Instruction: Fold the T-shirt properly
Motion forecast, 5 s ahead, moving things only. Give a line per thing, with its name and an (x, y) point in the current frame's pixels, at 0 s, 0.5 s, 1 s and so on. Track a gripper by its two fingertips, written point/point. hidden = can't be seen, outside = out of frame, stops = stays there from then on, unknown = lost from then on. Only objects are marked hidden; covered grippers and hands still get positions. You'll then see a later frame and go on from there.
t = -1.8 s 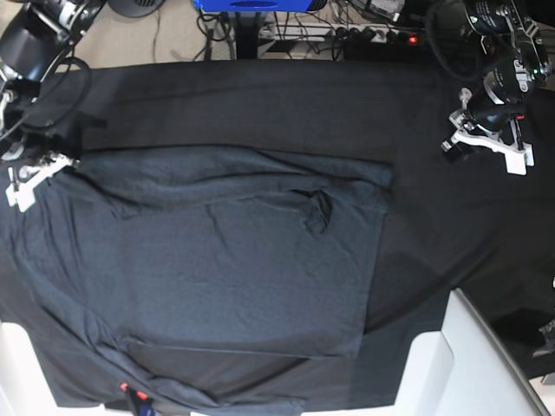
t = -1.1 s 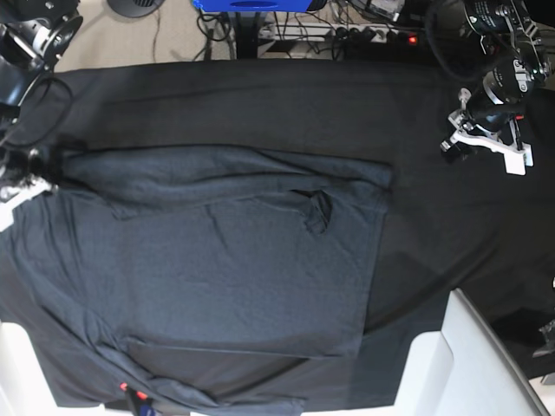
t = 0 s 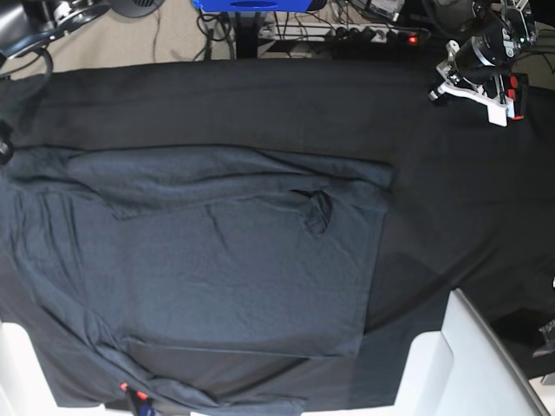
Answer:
dark blue long-sleeved T-shirt: (186, 262) (186, 262) (186, 262) (186, 262) (186, 262) (186, 262) (186, 262) (186, 262) (186, 258) (188, 248) (192, 226)
robot's left gripper: (438, 103)/(437, 103) (446, 99)/(436, 102) (441, 112)/(412, 125) (416, 144)/(394, 163) (398, 165)/(376, 185) (386, 164)/(375, 174) (386, 168)/(371, 184) (382, 173)/(378, 178) (382, 170)/(381, 171) (390, 152)/(389, 153) (407, 132)/(407, 133)
robot's right gripper: (2, 164)/outside (10, 182)/(4, 156) (23, 171)/(22, 170) (23, 169)/(23, 168) (23, 169)/(22, 168) (23, 169)/(23, 168) (23, 169)/(23, 168) (23, 169)/(22, 168) (21, 168)/(20, 167) (8, 165)/(7, 164) (13, 140)/(13, 138)

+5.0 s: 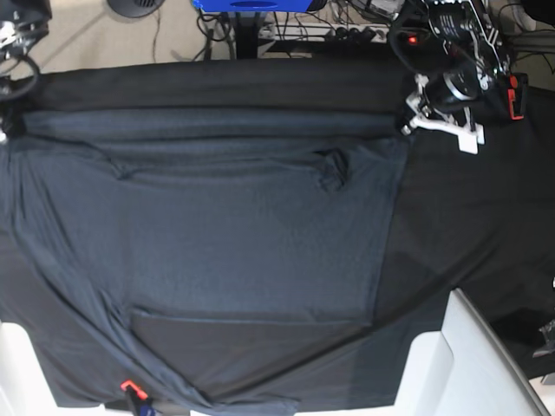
dark blue long-sleeved T-shirt: (193, 224) (195, 205) (196, 196) stops
robot's left gripper: (407, 130)/(406, 131) (413, 117)/(412, 118) (414, 103)/(413, 103) (410, 98)/(409, 99) (435, 93)/(406, 120) (512, 106)/(483, 134) (484, 194)/(443, 209) (483, 167)/(444, 183) stops
robot's right gripper: (14, 137)/(13, 135) (12, 116)/(11, 115) (12, 115)/(11, 113) (14, 117)/(9, 109) (4, 119)/outside outside (6, 245)/outside (14, 227)/outside (17, 218)/(9, 213) (5, 208)/(4, 208) (6, 198)/(5, 197)

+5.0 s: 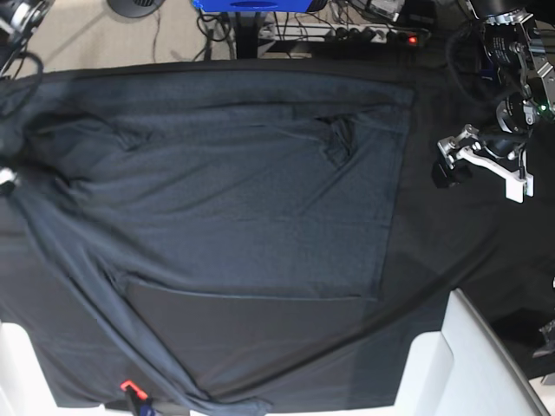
robot's left gripper: (480, 168)/(442, 184) (480, 168)/(442, 184) (480, 165)/(442, 182) (481, 166)/(443, 182) (481, 166)/(443, 182) (482, 167)/(443, 183) (482, 168)/(443, 184) (478, 200)/(443, 221) (415, 214)/(378, 233) (404, 215)/(368, 234) (390, 213)/(368, 225)
robot's right gripper: (6, 198)/(5, 197) (18, 165)/(17, 164) (19, 219)/(0, 211) (48, 237)/(32, 227) (36, 233)/(20, 223) (38, 232)/(22, 222) (46, 234)/(30, 223) (43, 228)/(42, 227) stops

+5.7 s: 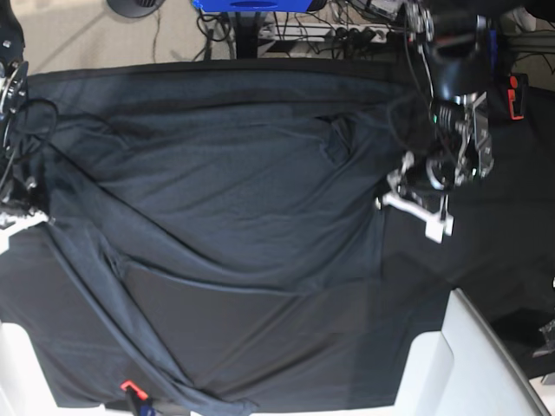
dark blue long-sleeved T-shirt: (198, 189) (197, 180) (195, 178) (194, 176) (194, 176) (194, 176) (193, 176) (194, 177) (194, 181) (194, 184) (194, 187)
robot's left gripper: (383, 201)/(382, 201) (391, 166)/(390, 166) (394, 160)/(393, 160) (419, 162)/(397, 167) (444, 198)/(424, 207) (403, 235)/(382, 243) (381, 238)/(380, 239) (383, 260)/(383, 260) (390, 280)/(389, 280) (391, 294)/(390, 294) (388, 301)/(387, 301)
robot's right gripper: (41, 227)/(41, 226) (41, 227)/(41, 227) (41, 227)/(41, 227) (41, 227)/(41, 227) (42, 228)/(42, 227) (41, 228)/(41, 227) (41, 228)/(41, 228) (34, 248)/(33, 248) (31, 260)/(30, 260) (29, 269)/(28, 268) (26, 273)/(26, 273)

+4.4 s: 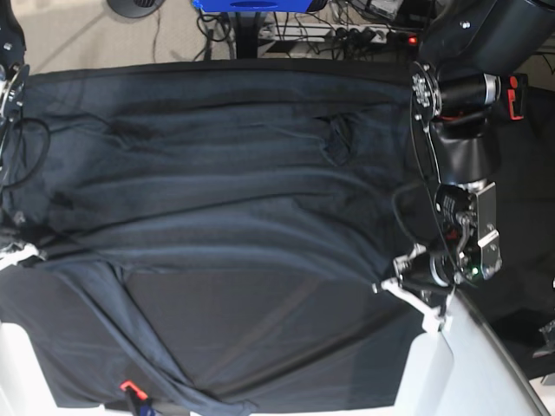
dark blue long-sleeved T-shirt: (194, 184) (194, 187) (194, 187) (193, 182) (190, 176) (188, 169) (187, 164) (186, 159) stops
robot's left gripper: (390, 288)/(390, 289) (388, 301)/(387, 301) (391, 303)/(390, 304) (384, 263)/(384, 263) (396, 251)/(395, 251) (393, 230)/(393, 230) (400, 218)/(400, 218) (398, 206)/(398, 206) (403, 203)/(402, 203) (407, 203)/(406, 204) (406, 196)/(405, 196)
robot's right gripper: (29, 268)/(28, 267) (26, 273)/(26, 273) (26, 272)/(26, 272) (31, 255)/(30, 255) (29, 243)/(29, 243) (18, 226)/(17, 226) (14, 217)/(13, 216) (28, 191)/(28, 190) (30, 177)/(29, 177) (30, 177)/(29, 177) (29, 164)/(29, 164)

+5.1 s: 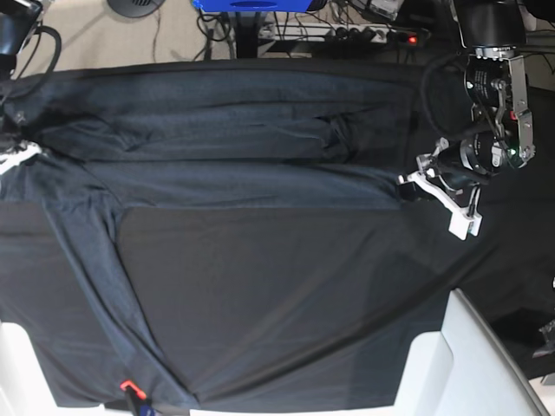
robot's left gripper: (406, 196)/(405, 197) (405, 192)/(405, 193) (405, 193)/(404, 193) (402, 191)/(402, 191) (386, 186)/(385, 186) (389, 186)/(388, 186) (387, 177)/(387, 177) (378, 169)/(378, 169) (378, 165)/(377, 165) (384, 169)/(383, 169) (409, 193)/(373, 191)
robot's right gripper: (30, 165)/(30, 165) (34, 168)/(26, 164) (41, 228)/(19, 224) (73, 251)/(54, 246) (76, 253)/(56, 248) (74, 257)/(54, 253) (67, 257)/(47, 251) stops

